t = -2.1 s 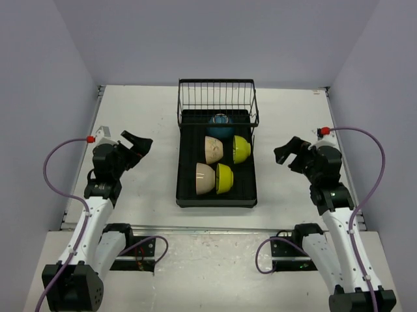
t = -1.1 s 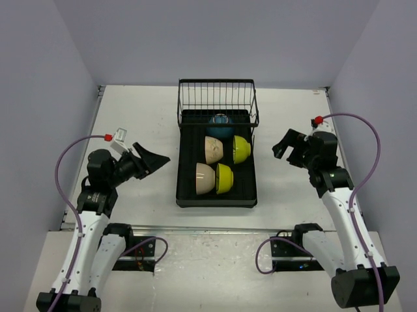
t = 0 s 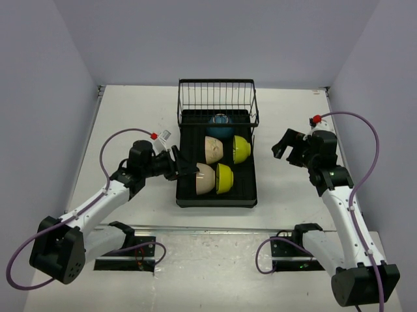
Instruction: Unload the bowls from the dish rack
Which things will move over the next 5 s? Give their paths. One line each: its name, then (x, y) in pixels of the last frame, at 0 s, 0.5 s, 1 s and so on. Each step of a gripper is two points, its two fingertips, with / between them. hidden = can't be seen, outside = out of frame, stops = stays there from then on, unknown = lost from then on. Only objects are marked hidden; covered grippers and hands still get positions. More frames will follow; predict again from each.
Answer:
plain beige bowl: (205, 179) (205, 179) (207, 179) (205, 179) (202, 179) (197, 176) (196, 173) (181, 158) (159, 146) (123, 146) (107, 154)
lime green bowl: (224, 179) (224, 179) (224, 179) (224, 179) (223, 179) (216, 180) stops
robot's left gripper: (192, 172)/(198, 169) (200, 174)/(204, 172) (204, 173)/(205, 173) (206, 175)/(206, 174) (202, 176)/(202, 176) (195, 171)/(195, 171) (194, 168)/(194, 167) (181, 155)/(181, 155) (162, 141)/(162, 141) (128, 133)/(129, 133) (117, 151)/(117, 151)
robot's right gripper: (274, 147)/(294, 153) (275, 146)/(296, 152) (275, 146)/(296, 152) (275, 146)/(296, 152) (275, 146)/(296, 152) (275, 146)/(296, 152) (270, 149)/(290, 154) (265, 152)/(285, 156) (263, 152)/(283, 156) stops

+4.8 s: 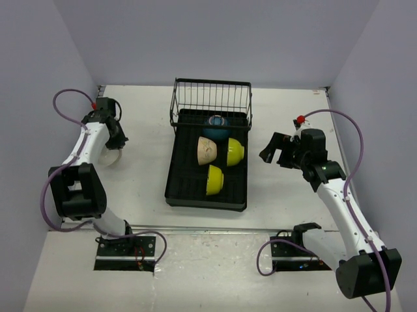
lime green bowl: (215, 180) (215, 180) (215, 180) (215, 180) (215, 180) (215, 180) (215, 180) (216, 180) (215, 180) (199, 167) (153, 150)
robot's left gripper: (120, 147)/(121, 147) (116, 154)/(117, 154) (108, 152)/(122, 147) (132, 134)/(144, 130) (188, 167)/(192, 167) (205, 174)/(211, 173) (211, 178)/(215, 177) (217, 176)/(218, 176) (215, 177)/(215, 177) (201, 163)/(201, 163) (159, 145)/(159, 145)

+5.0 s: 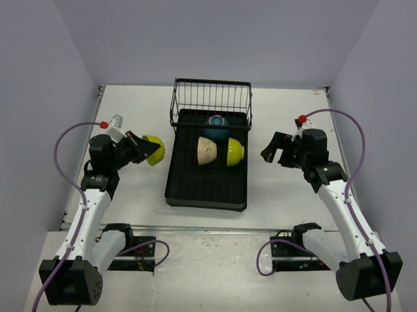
lime green bowl: (152, 150) (104, 177) (94, 192) stops
robot's left gripper: (159, 145)/(159, 145) (116, 167)/(116, 167) (103, 184)/(103, 184) (100, 187)/(109, 179) (115, 150)/(125, 141) (159, 151)/(162, 150) (177, 155)/(180, 156) (185, 152)/(189, 153) (192, 147)/(195, 147) (197, 147)/(201, 147) (202, 149)/(205, 148)

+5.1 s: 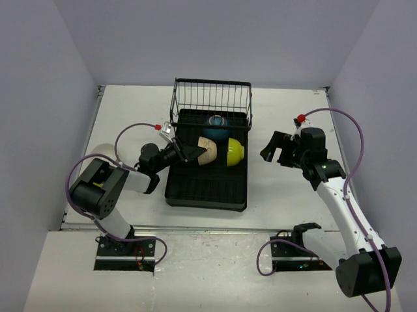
robot's left gripper: (203, 149)/(205, 149) (203, 149)/(205, 149) (204, 149)/(205, 149) (206, 148)/(206, 148) (202, 147)/(202, 147) (201, 146)/(201, 145) (201, 143)/(201, 143) (200, 141)/(200, 140) (200, 142)/(200, 141) (204, 143)/(204, 143) (204, 140)/(204, 139)

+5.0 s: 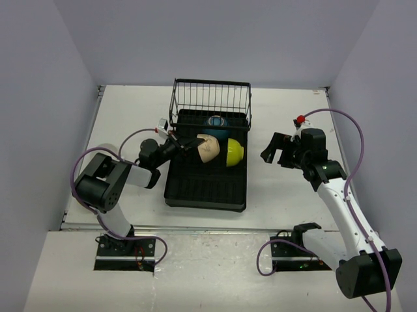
patterned tan bowl: (208, 148) (190, 145) (172, 143) (148, 128) (115, 125) (100, 124) (104, 123) (108, 124) stops
robot's left gripper: (204, 140)/(204, 140) (185, 137)/(185, 136) (164, 140)/(164, 140) (150, 126)/(150, 125) (113, 115)/(113, 115) (110, 115)/(110, 115) (120, 115)/(120, 115) (118, 119)/(120, 118) (116, 116)/(125, 113) (134, 115)/(140, 110) (192, 150)/(196, 149)
robot's right gripper: (262, 154)/(282, 157) (262, 154)/(282, 157) (261, 154)/(282, 157) (260, 154)/(280, 157) (260, 154)/(280, 157) (260, 151)/(280, 154) (261, 148)/(282, 151) (263, 150)/(283, 153) (263, 150)/(283, 154) (263, 149)/(284, 155) (269, 153)/(271, 154)

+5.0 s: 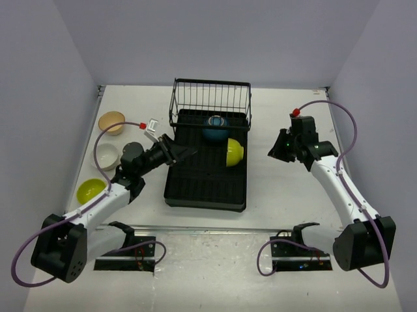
robot's left gripper: (193, 150)/(196, 149) (212, 160)/(217, 159) (219, 162)/(224, 161) (226, 158)/(231, 157) (235, 152)/(237, 152) (235, 149)/(235, 149) (231, 151)/(231, 151) (231, 150)/(232, 150) (232, 149)/(232, 149) (226, 150)/(226, 149) (229, 145)/(229, 145)
robot's right gripper: (269, 153)/(271, 154) (269, 157)/(269, 157) (267, 157)/(267, 157) (267, 157)/(267, 157) (267, 158)/(267, 158) (265, 158)/(266, 158) (254, 161)/(260, 163) (243, 166)/(248, 167) (239, 174)/(240, 174) stops

